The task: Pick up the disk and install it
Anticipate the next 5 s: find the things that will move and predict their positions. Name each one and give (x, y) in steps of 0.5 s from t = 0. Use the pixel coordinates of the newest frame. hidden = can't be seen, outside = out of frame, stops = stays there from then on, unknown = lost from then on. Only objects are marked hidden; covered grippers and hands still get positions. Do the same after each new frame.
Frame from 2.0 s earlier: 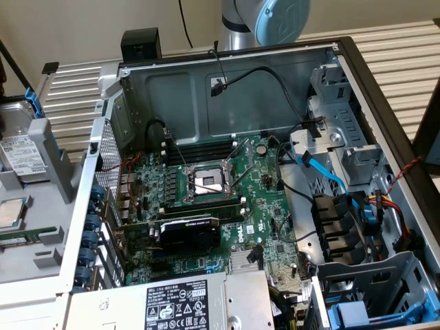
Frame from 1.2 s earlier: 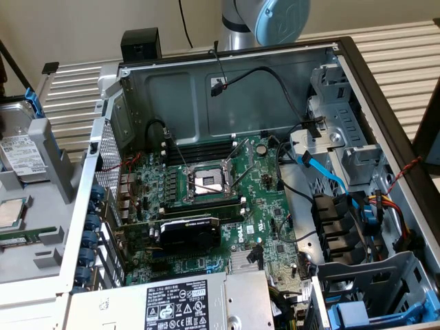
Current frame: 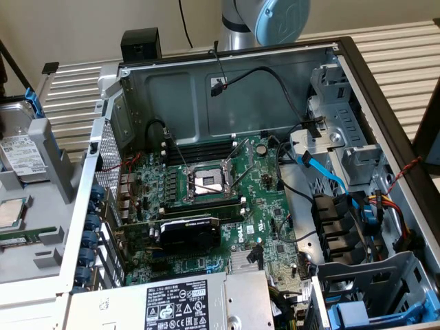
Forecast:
hard disk in blue caddy: (17, 142) (17, 142) (17, 142) (17, 143) (17, 143) (17, 142) (16, 139) (15, 136) (13, 131) (11, 128) (10, 123)

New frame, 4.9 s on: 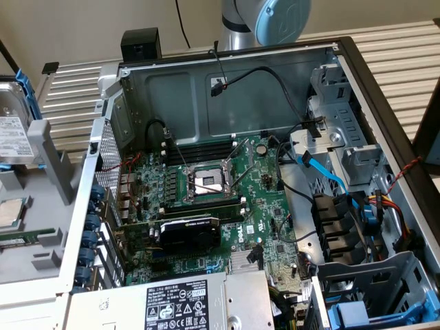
hard disk in blue caddy: (10, 124) (9, 120) (8, 115) (6, 110) (5, 105) (4, 99) (2, 91) (1, 82) (1, 74) (0, 65) (0, 56)

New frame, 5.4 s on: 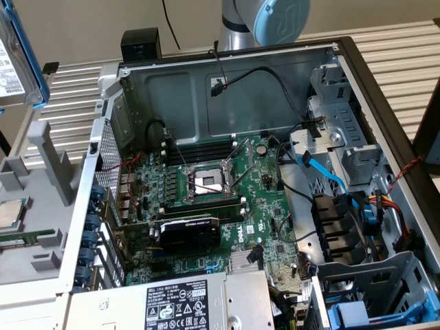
hard disk in blue caddy: (0, 50) (0, 39) (0, 29) (2, 21) (7, 14) (12, 8) (20, 5) (27, 2) (34, 1) (40, 1) (47, 3)

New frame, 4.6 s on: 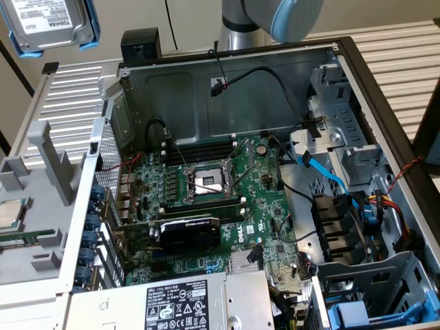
hard disk in blue caddy: (41, 1) (48, 3) (57, 5) (67, 7) (80, 8) (94, 10) (108, 12) (122, 13) (128, 18) (134, 24) (139, 28)

